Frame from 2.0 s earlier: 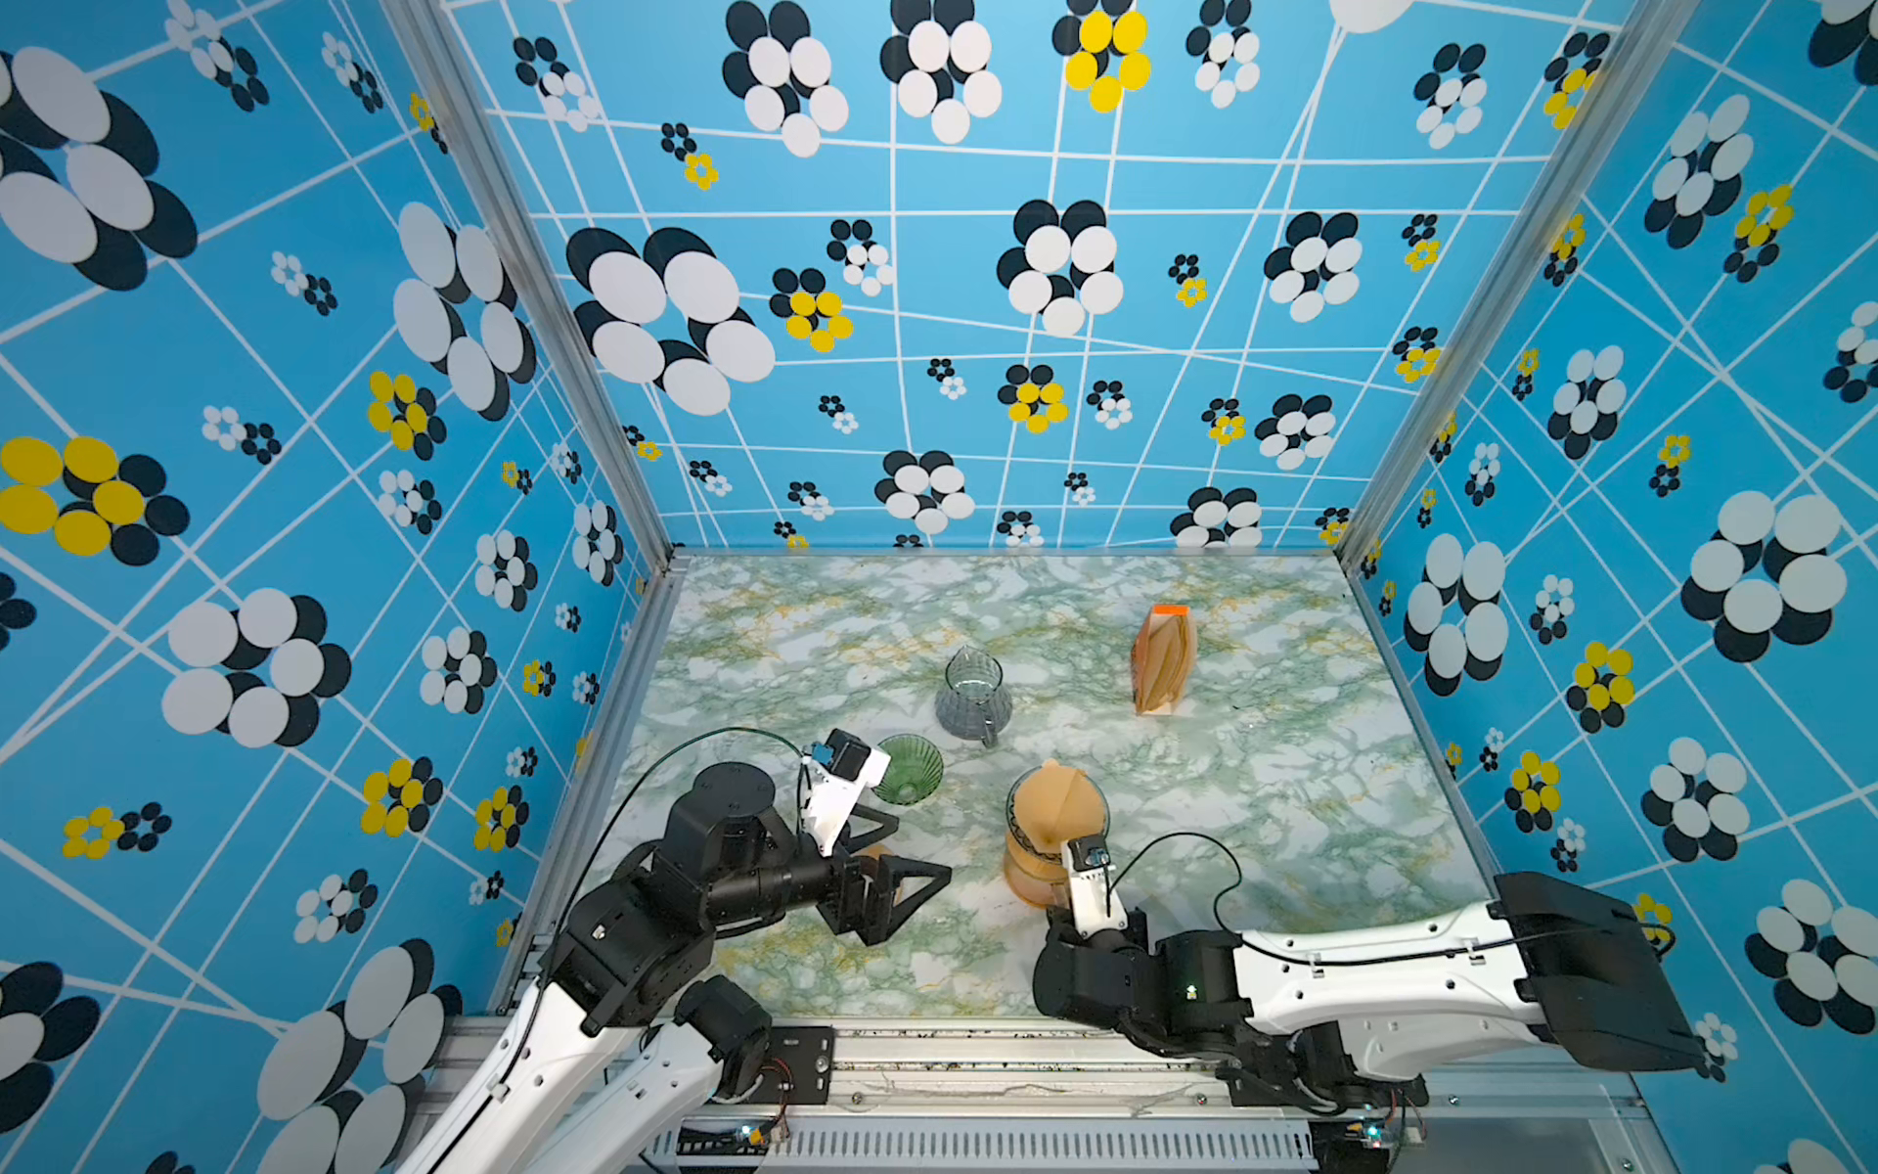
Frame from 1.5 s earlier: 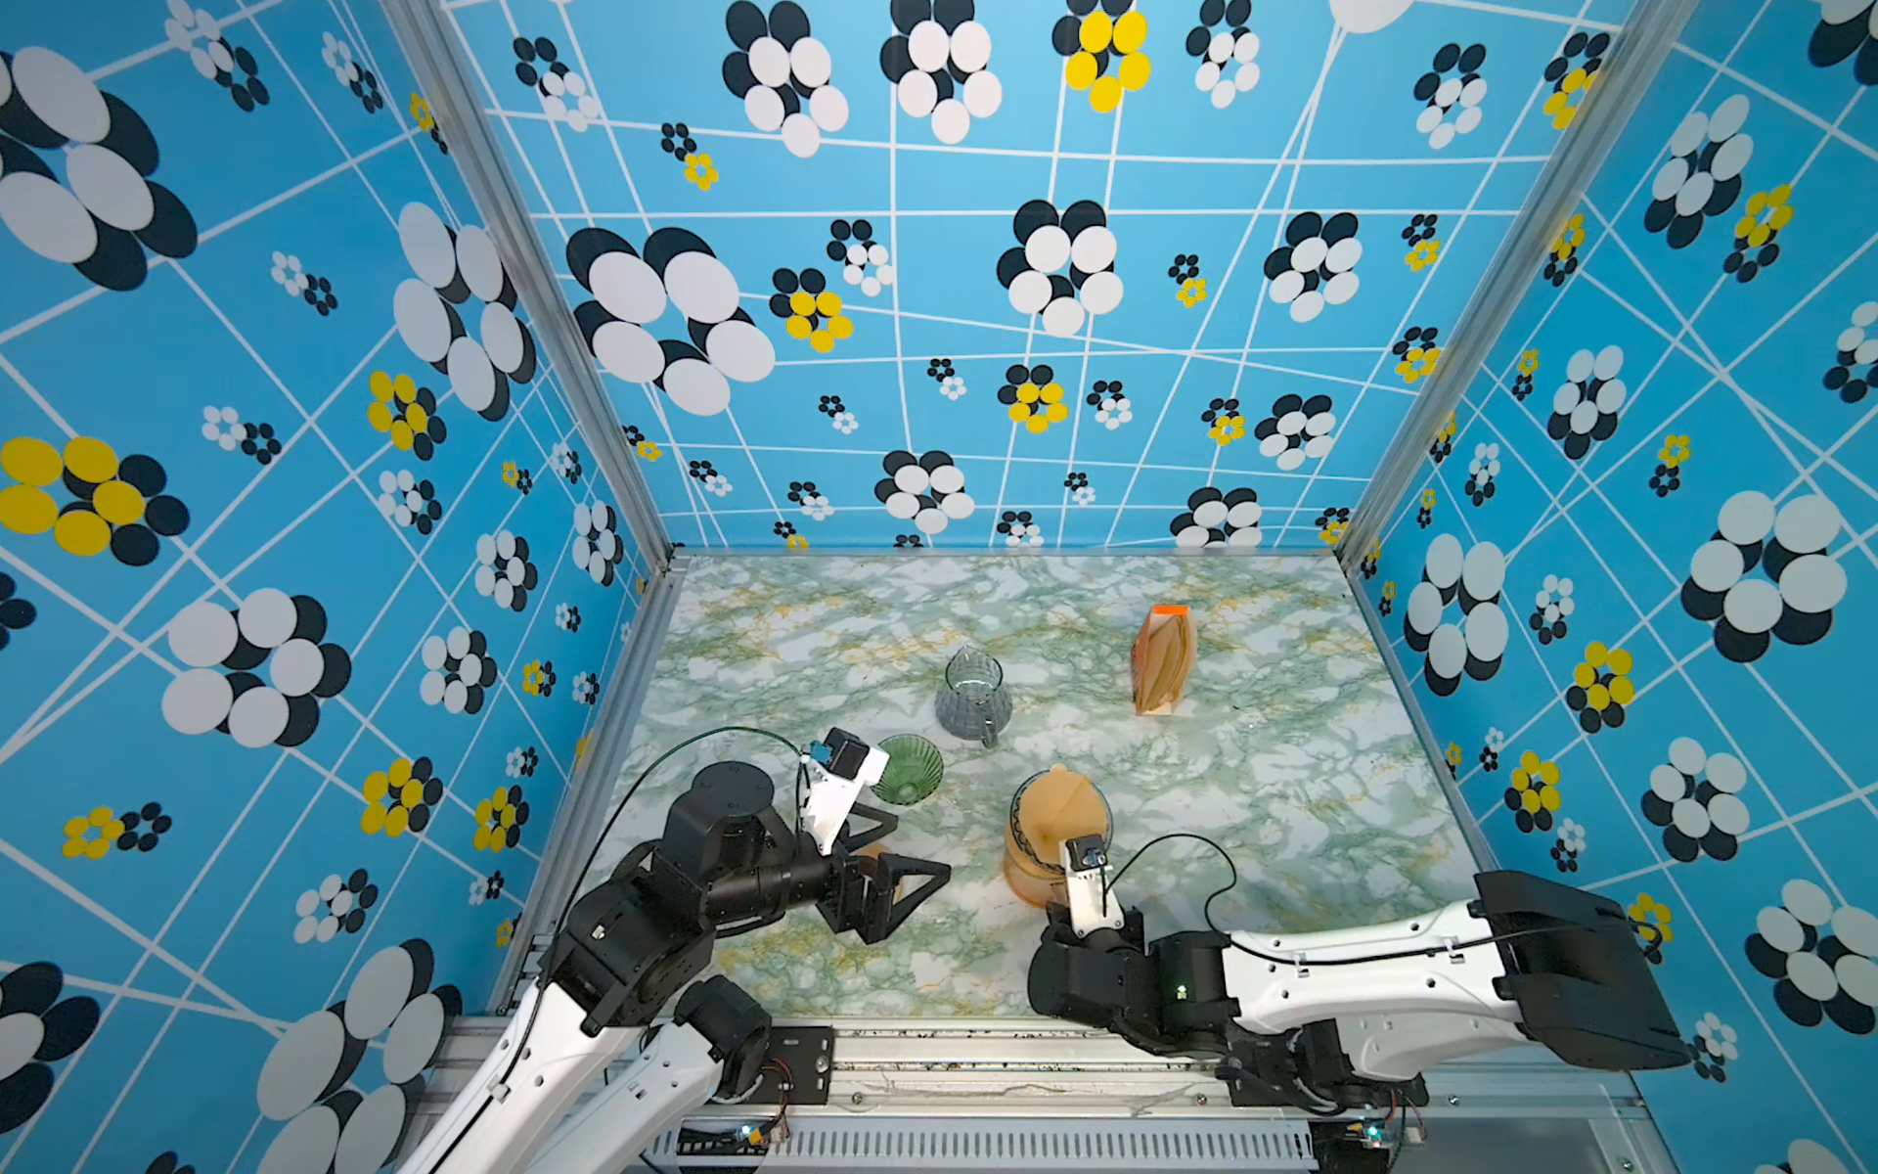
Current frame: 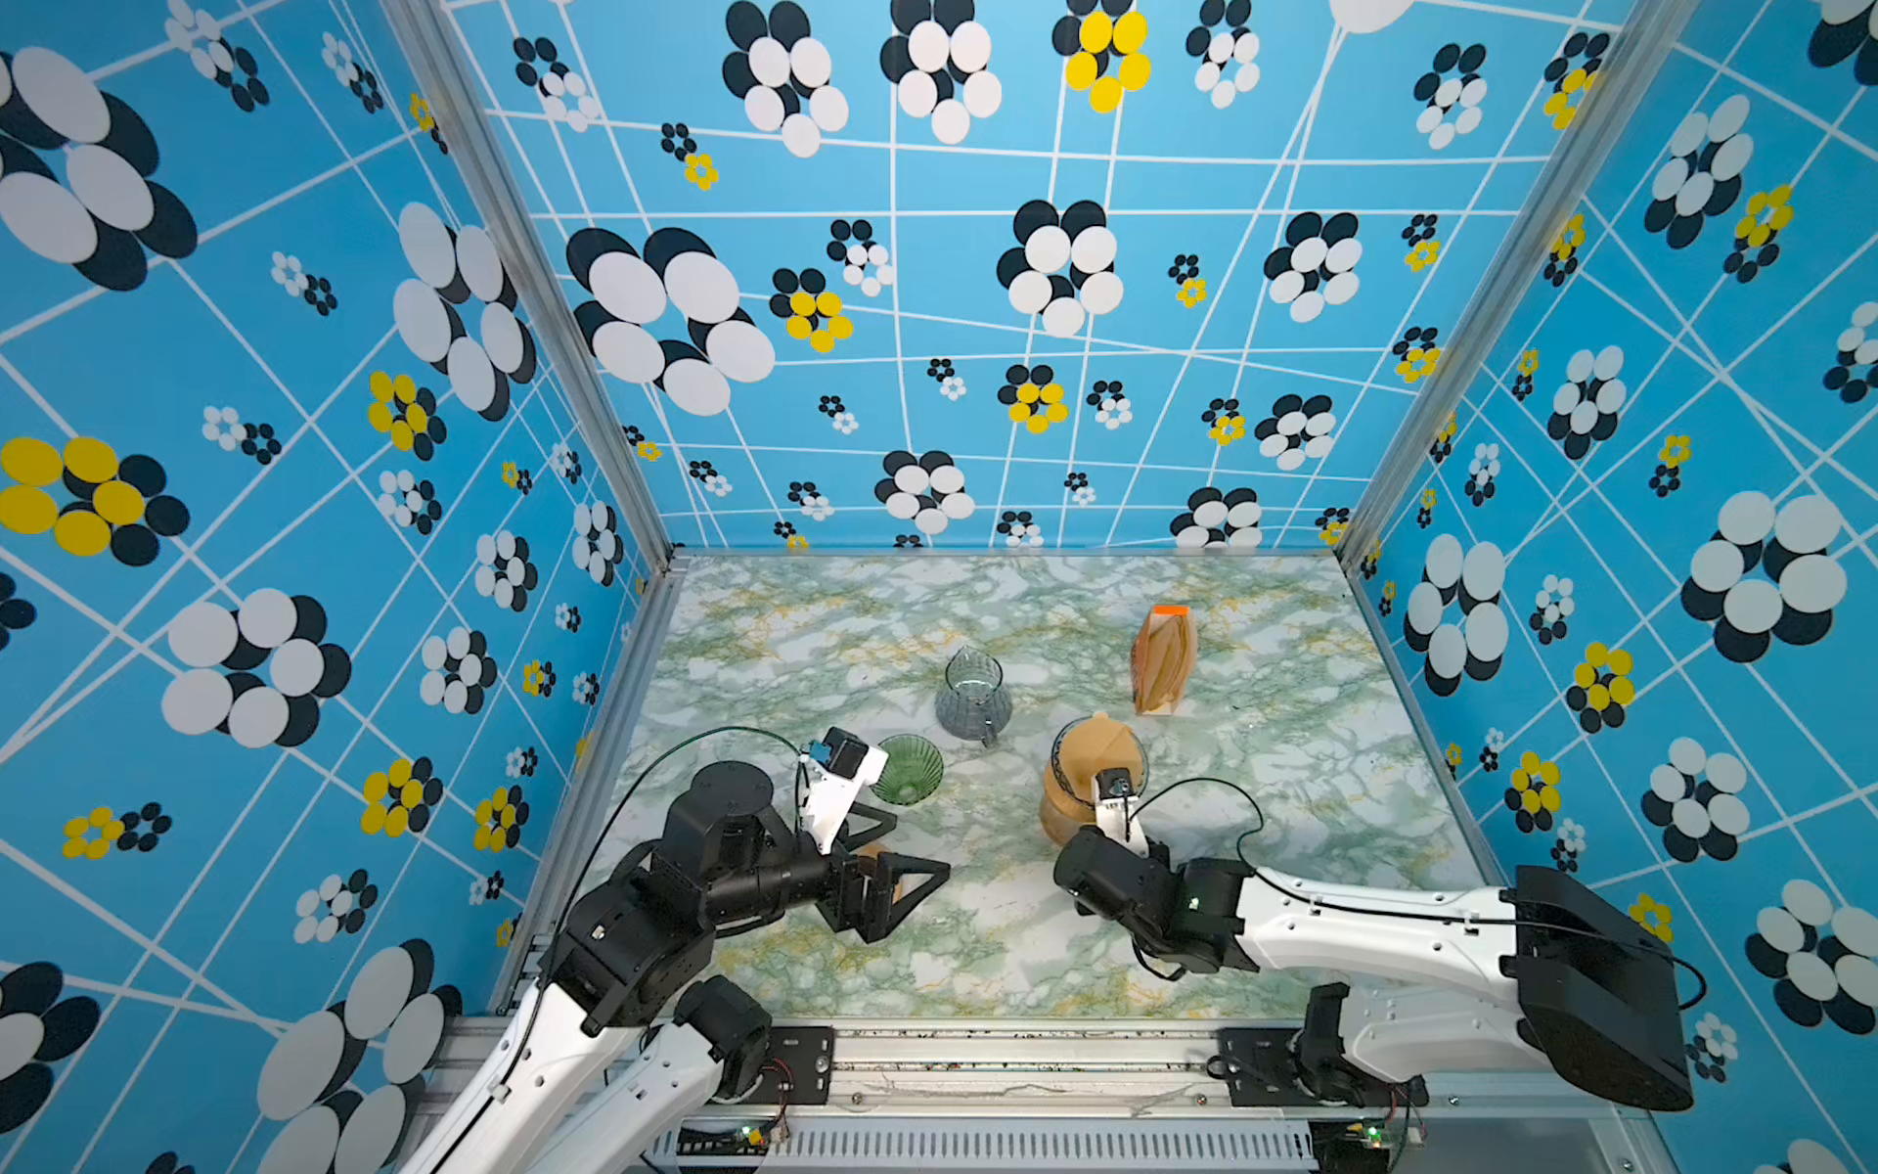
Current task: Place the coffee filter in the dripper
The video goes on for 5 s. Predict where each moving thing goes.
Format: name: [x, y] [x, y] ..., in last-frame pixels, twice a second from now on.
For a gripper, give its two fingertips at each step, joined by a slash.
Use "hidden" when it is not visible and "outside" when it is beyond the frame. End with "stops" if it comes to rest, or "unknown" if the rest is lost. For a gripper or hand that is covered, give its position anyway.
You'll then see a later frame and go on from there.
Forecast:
orange glass carafe with dripper: [1089, 792] [1083, 760] [1077, 727] [1074, 707] stops
brown paper coffee filter: [1100, 757] [1095, 722] [1089, 687] [1085, 666] stops
robot's left gripper: [898, 822]/[947, 870] [898, 821]/[947, 870] [897, 821]/[947, 869] [897, 820]/[948, 865] [929, 751]/[994, 756] [1022, 646]/[1072, 640] [1027, 656]/[1068, 654] [1037, 666]/[1065, 661] [1041, 657]/[1059, 651] stops
robot's right gripper: [1088, 846]/[1100, 845] [1087, 802]/[1098, 801] [1075, 758]/[1087, 757] [1067, 748]/[1097, 742] [1103, 710]/[1144, 707] [1119, 677]/[1142, 686] [1118, 670]/[1135, 681] [1113, 676]/[1129, 688] [1110, 676]/[1121, 684] stops

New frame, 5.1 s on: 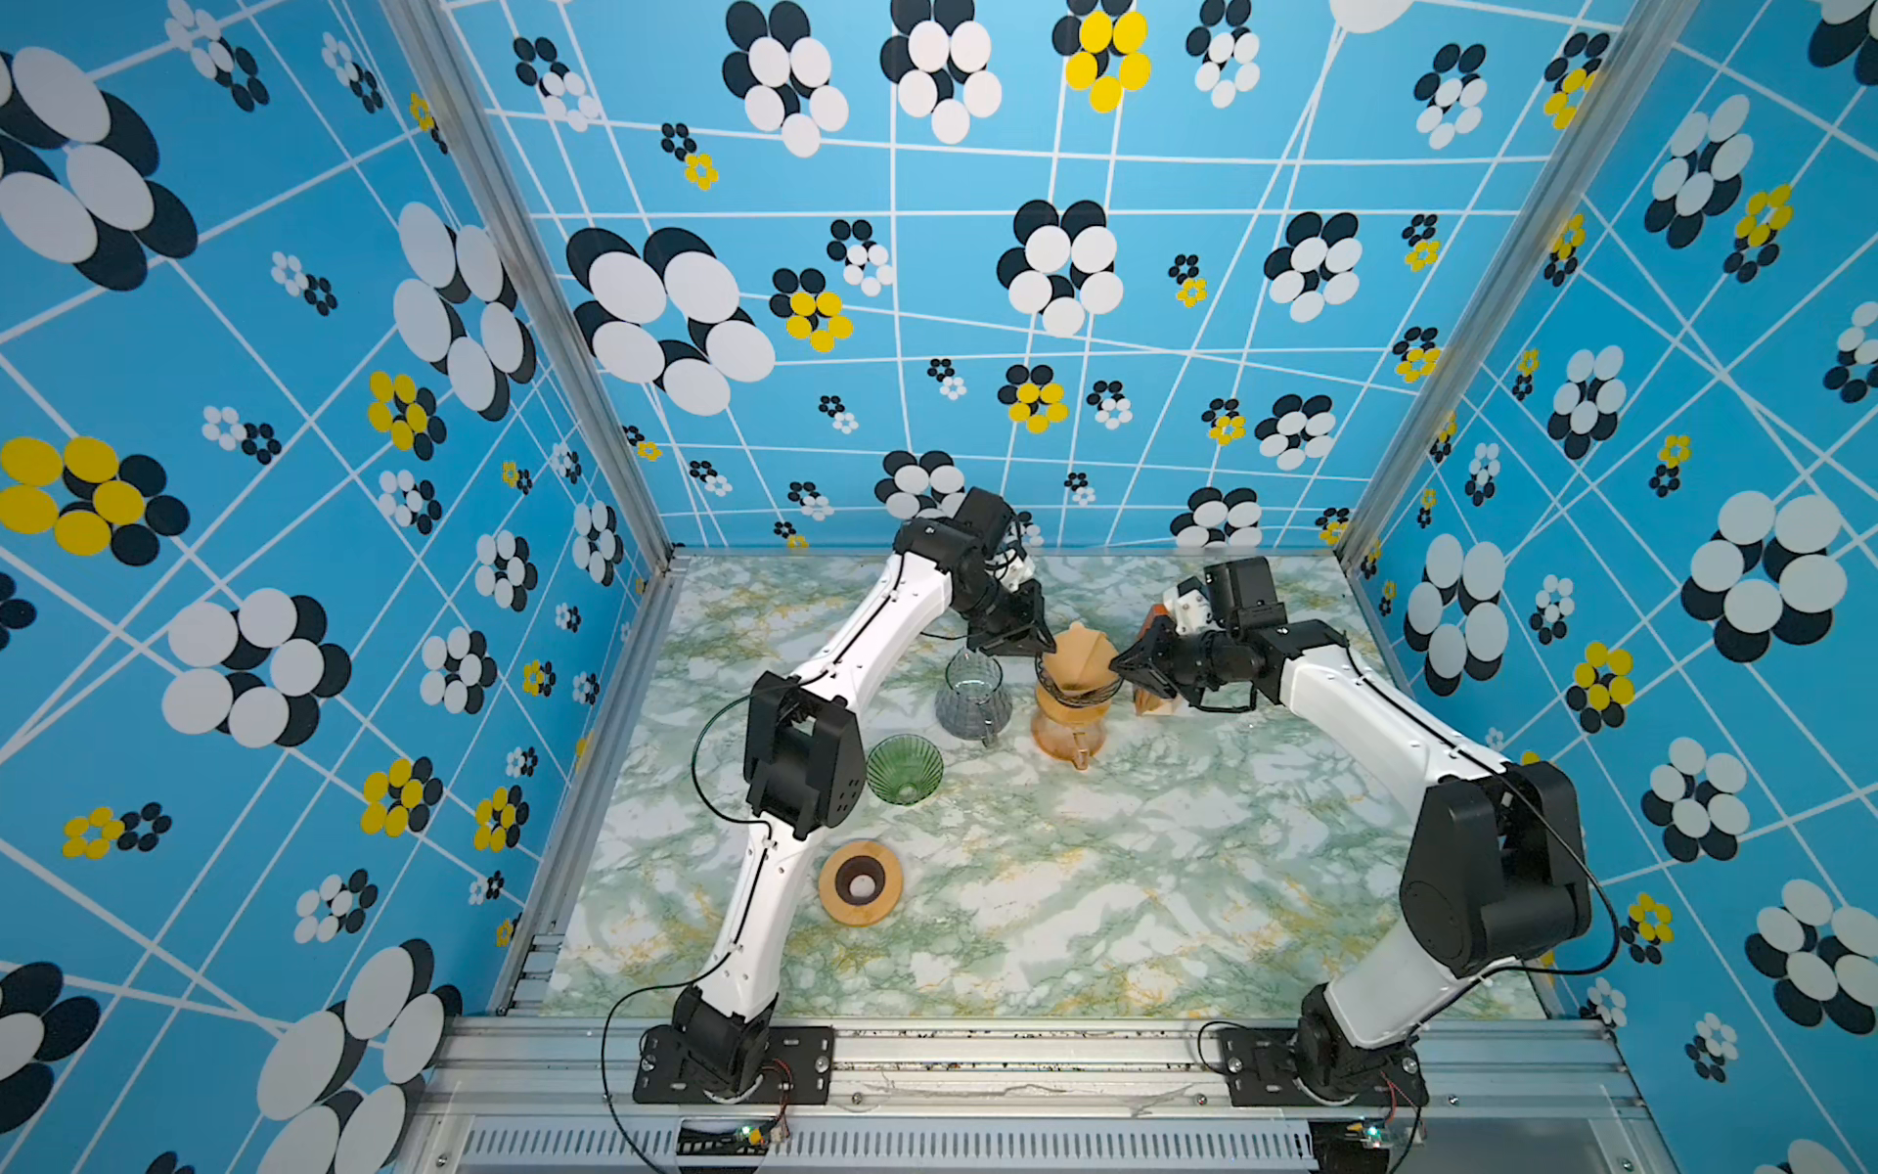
robot's left gripper: [1045, 651]/[1056, 647] [1046, 648]/[1059, 643] [1035, 646]/[1064, 635] [959, 646]/[1004, 638] [915, 723]/[963, 719] [959, 720]/[1003, 718] [970, 711]/[1004, 709] [977, 710]/[998, 709] [976, 711]/[992, 710] [975, 713]/[989, 713] [968, 721]/[981, 721]
robot's right gripper: [1111, 664]/[1116, 670] [1110, 660]/[1116, 666] [1107, 657]/[1120, 669] [1125, 668]/[1152, 685] [1145, 747]/[1183, 750] [1178, 792]/[1235, 789] [1200, 820]/[1262, 814] stops

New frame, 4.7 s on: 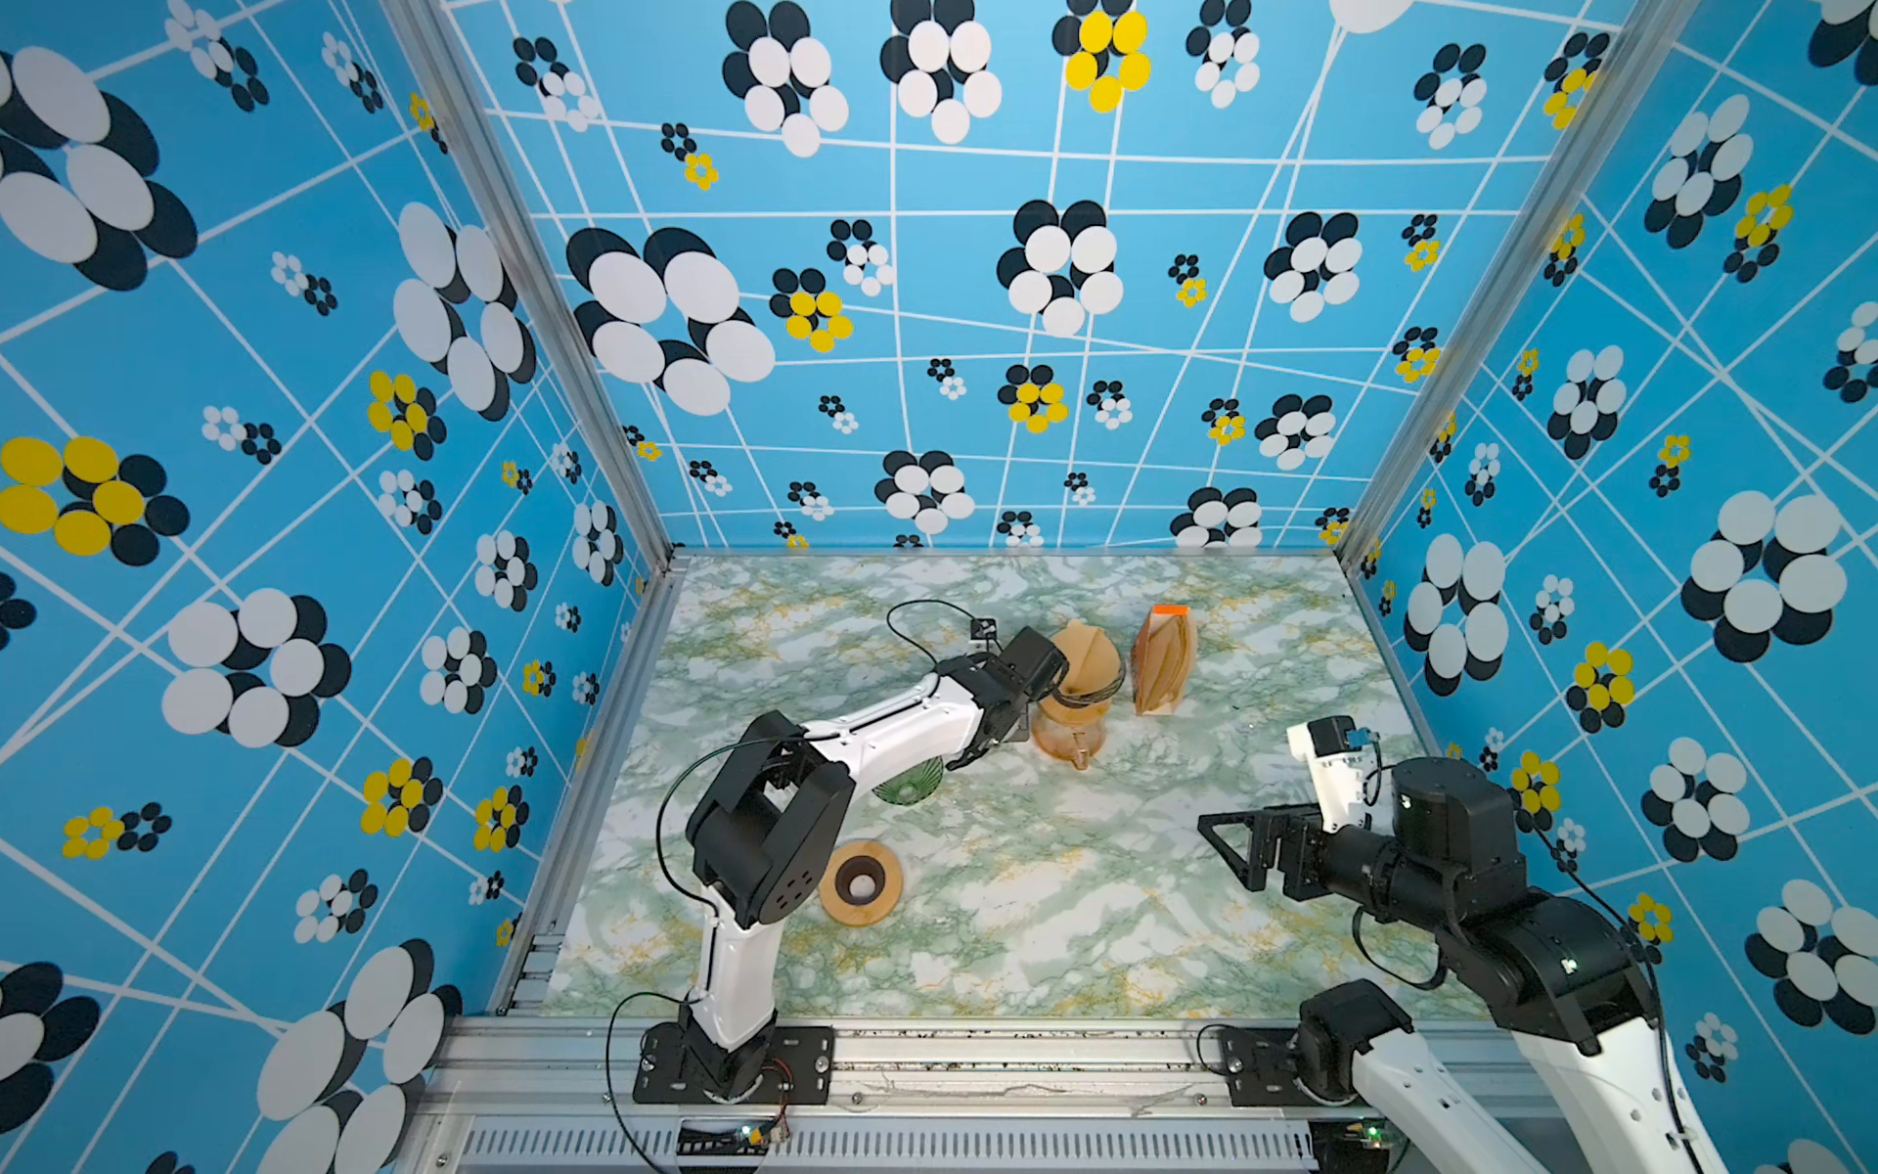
robot's left gripper: [975, 714]/[987, 714] [973, 731]/[986, 731] [981, 771]/[994, 773] [994, 829]/[1007, 831] [1001, 851]/[1015, 853] [1001, 855]/[1017, 857] [1003, 854]/[1027, 857] [976, 845]/[1021, 846] [860, 882]/[904, 867] [832, 909]/[868, 881] [819, 922]/[859, 891]
robot's right gripper: [1201, 822]/[1262, 815] [1202, 823]/[1262, 815] [1203, 823]/[1263, 816] [1202, 824]/[1262, 816] [1199, 823]/[1259, 816] [1199, 823]/[1259, 816] [1199, 823]/[1259, 816] [1194, 826]/[1253, 818] [1165, 829]/[1208, 816] stops

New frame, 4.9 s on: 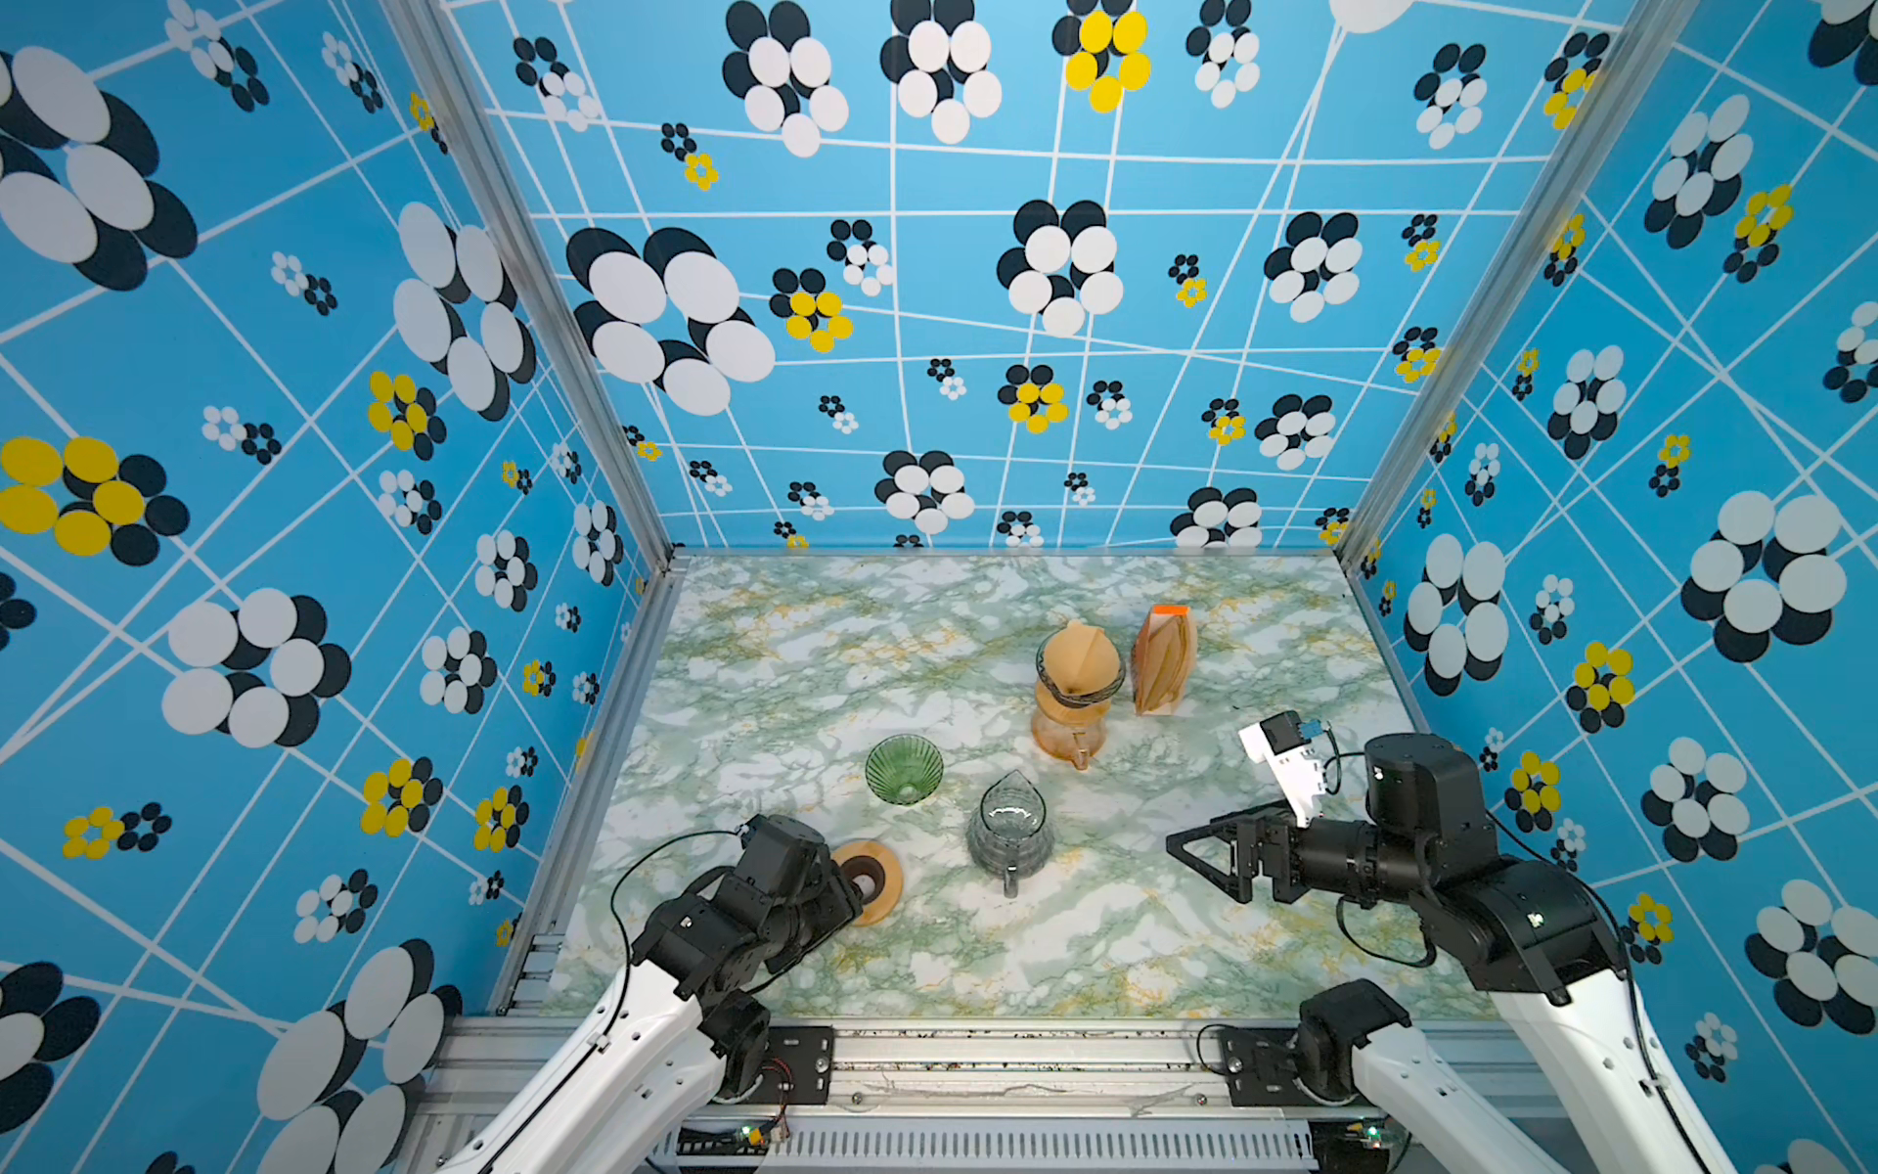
wooden ring dripper holder: [860, 883] [857, 883] [862, 883] [863, 883] [863, 883] [869, 878] [874, 875] [874, 872] [880, 869] [877, 848] [872, 836]
robot's left gripper: [819, 923]/[859, 893] [826, 913]/[859, 884] [823, 916]/[858, 885] [819, 919]/[853, 890] [821, 913]/[848, 890] [830, 901]/[852, 882] [838, 897]/[865, 873] [844, 894]/[868, 872] [852, 879]/[867, 864] [860, 846]/[869, 837] [857, 830]/[866, 824]

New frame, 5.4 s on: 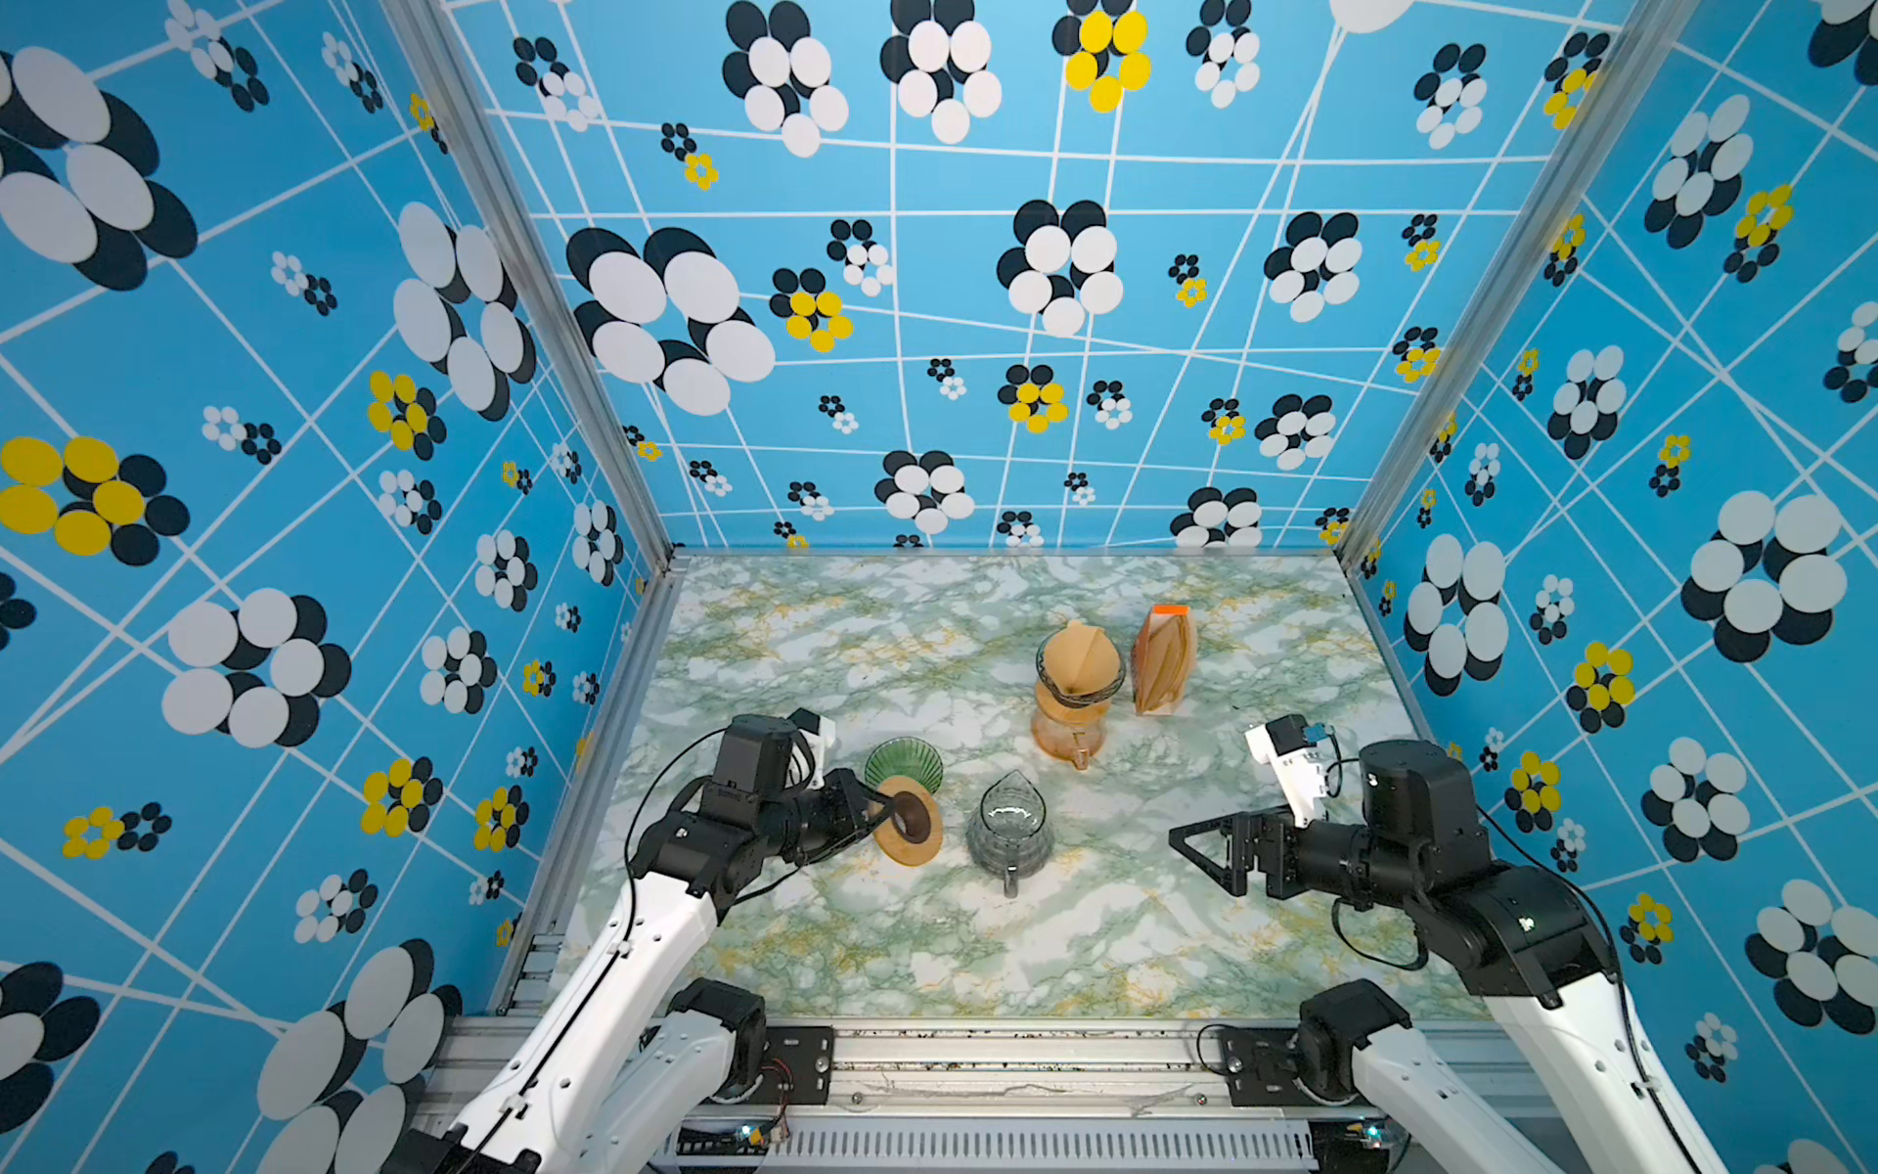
wooden ring dripper holder: [904, 819] [959, 803] [998, 793] [1019, 793] stops
robot's left gripper: [885, 810]/[893, 805] [936, 787]/[942, 782] [985, 779]/[989, 775] [996, 785]/[1002, 780] [999, 790]/[1004, 784] [995, 799]/[1002, 792] [983, 802]/[990, 795] [978, 810]/[986, 802] stops
robot's right gripper: [1171, 837]/[1219, 828] [1169, 829]/[1217, 821] [1168, 829]/[1215, 822] [1164, 837]/[1208, 829] [1162, 841]/[1205, 834] [1162, 841]/[1205, 834] [1162, 841]/[1205, 834] [1161, 841]/[1204, 834] [1155, 830]/[1200, 827] [1089, 820]/[1137, 823] [1047, 795]/[1093, 805]

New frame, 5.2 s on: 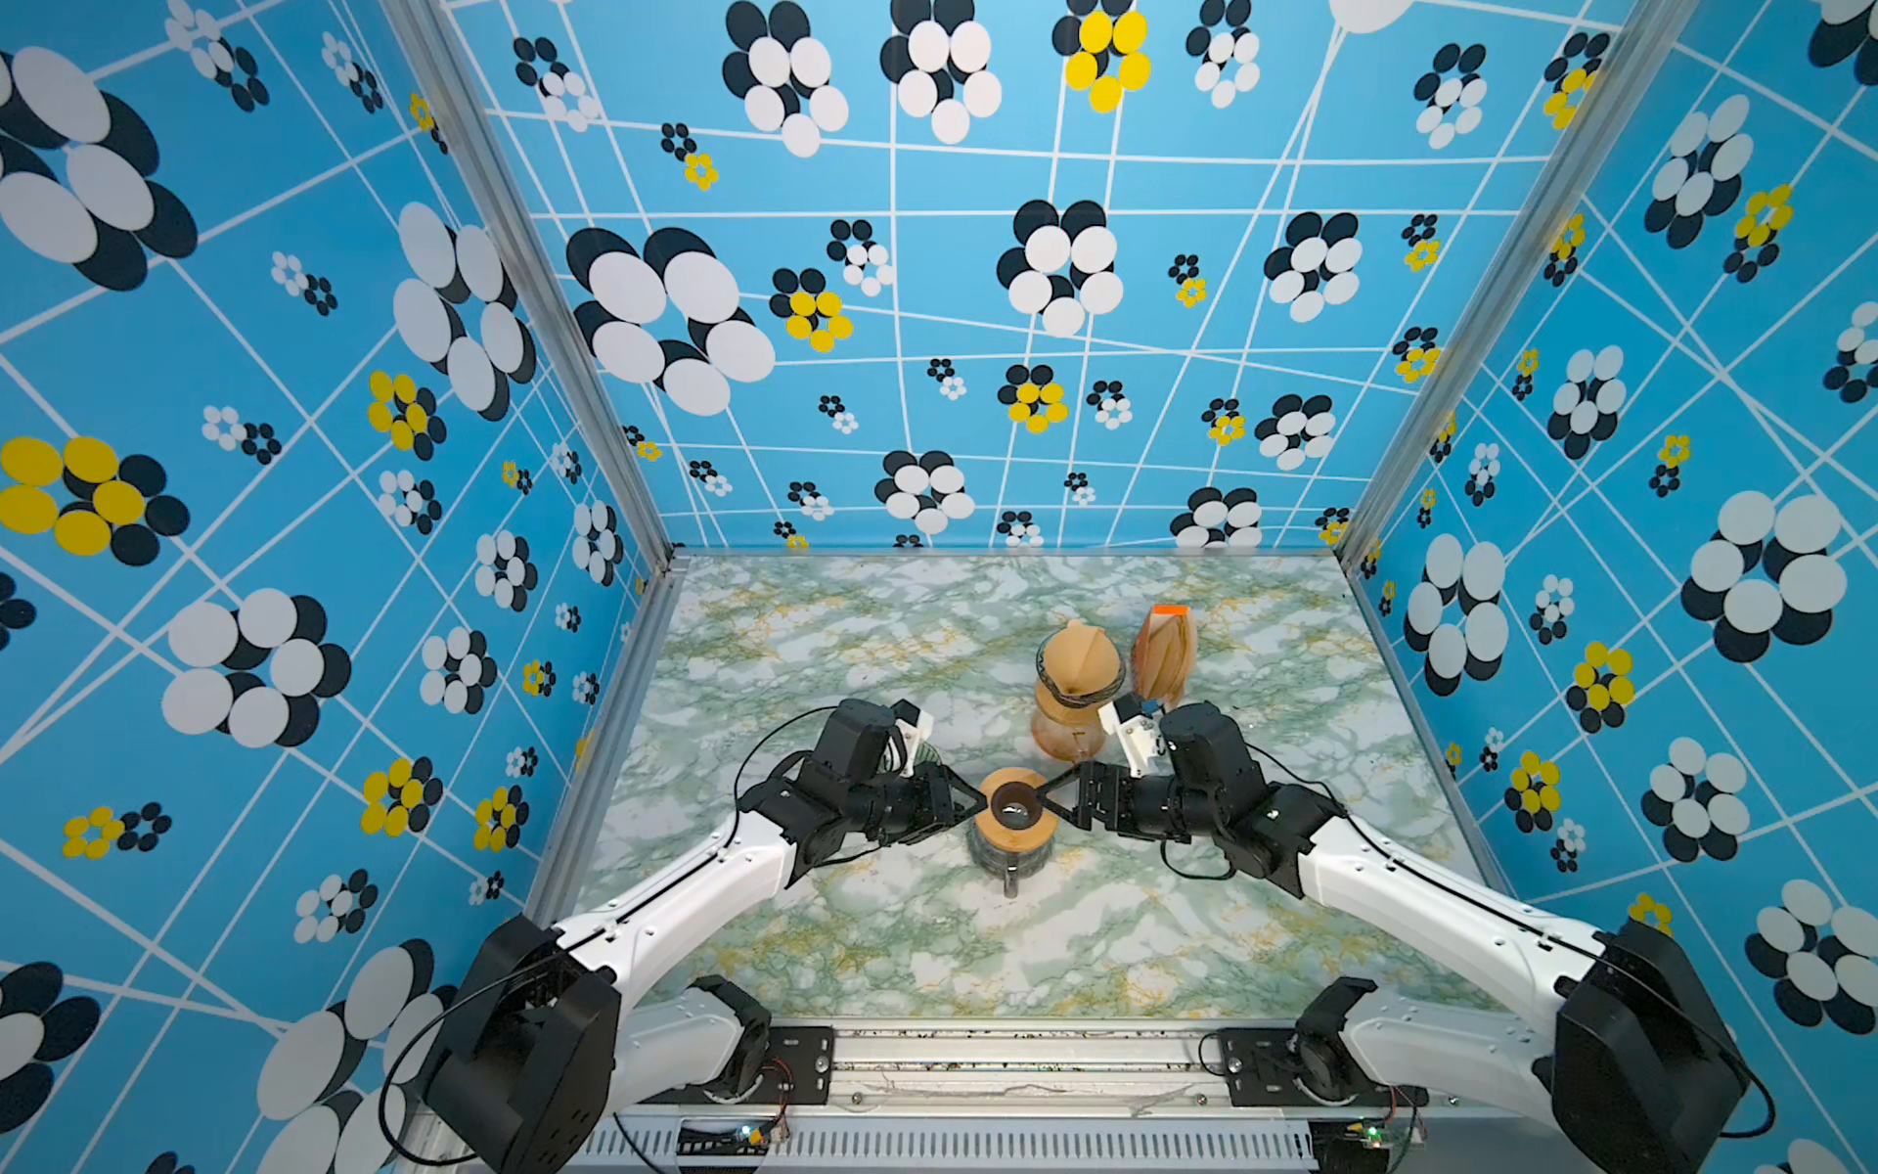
robot's left gripper: [964, 812]/[986, 803] [964, 812]/[986, 803] [964, 812]/[986, 803] [964, 812]/[986, 803] [960, 813]/[982, 804] [902, 787]/[938, 774] [859, 782]/[899, 771] [847, 789]/[884, 775] [853, 792]/[891, 776] [856, 794]/[891, 779] [869, 788]/[888, 778]
robot's right gripper: [1036, 795]/[1081, 806] [1023, 800]/[1065, 809] [1020, 803]/[1061, 811] [1016, 803]/[1057, 810] [1021, 804]/[1065, 810] [1065, 789]/[1121, 790] [1073, 787]/[1131, 776] [1062, 793]/[1114, 782] stops

